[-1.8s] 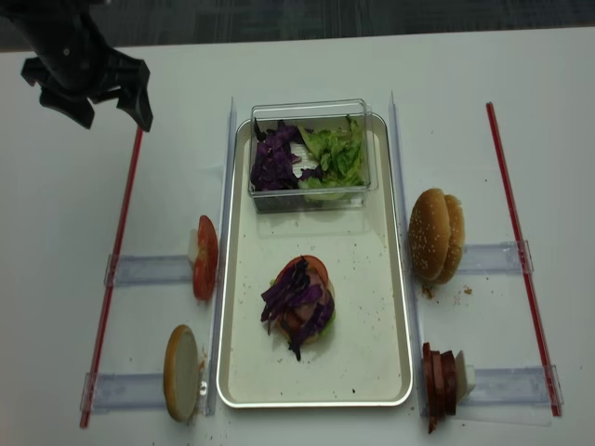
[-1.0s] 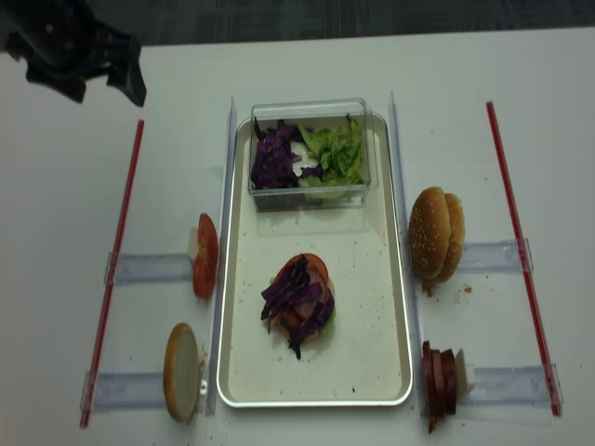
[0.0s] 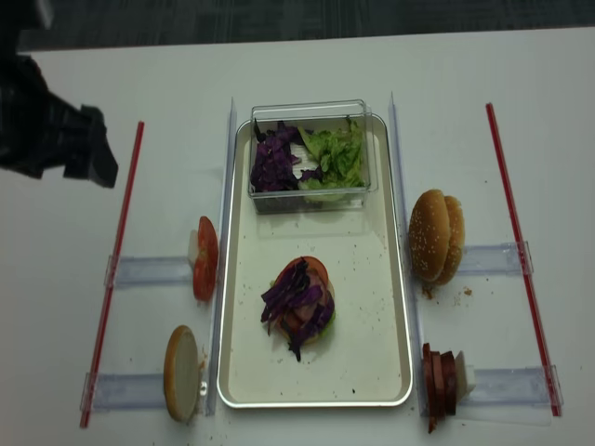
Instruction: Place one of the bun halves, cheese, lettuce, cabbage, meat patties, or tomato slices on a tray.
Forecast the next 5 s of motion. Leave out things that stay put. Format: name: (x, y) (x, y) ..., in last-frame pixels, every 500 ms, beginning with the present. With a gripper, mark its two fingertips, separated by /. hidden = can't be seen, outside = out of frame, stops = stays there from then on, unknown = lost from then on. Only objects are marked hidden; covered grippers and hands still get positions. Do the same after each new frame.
black robot gripper: (113, 186)/(40, 177) (101, 257)/(25, 257) (94, 341)/(13, 351) (86, 372)/(7, 389) (79, 402)/(0, 427) (77, 402)/(0, 429) stops

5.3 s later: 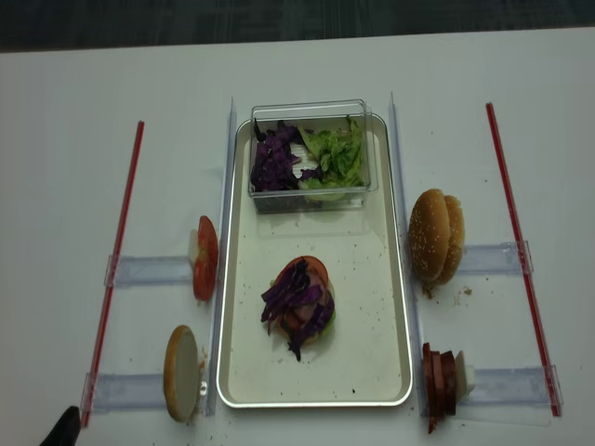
black robot gripper: (75, 406)/(0, 432) (75, 406)/(0, 432) (75, 406)/(0, 432) (75, 406)/(0, 432) (68, 404)/(0, 430) (64, 402)/(0, 429) stops

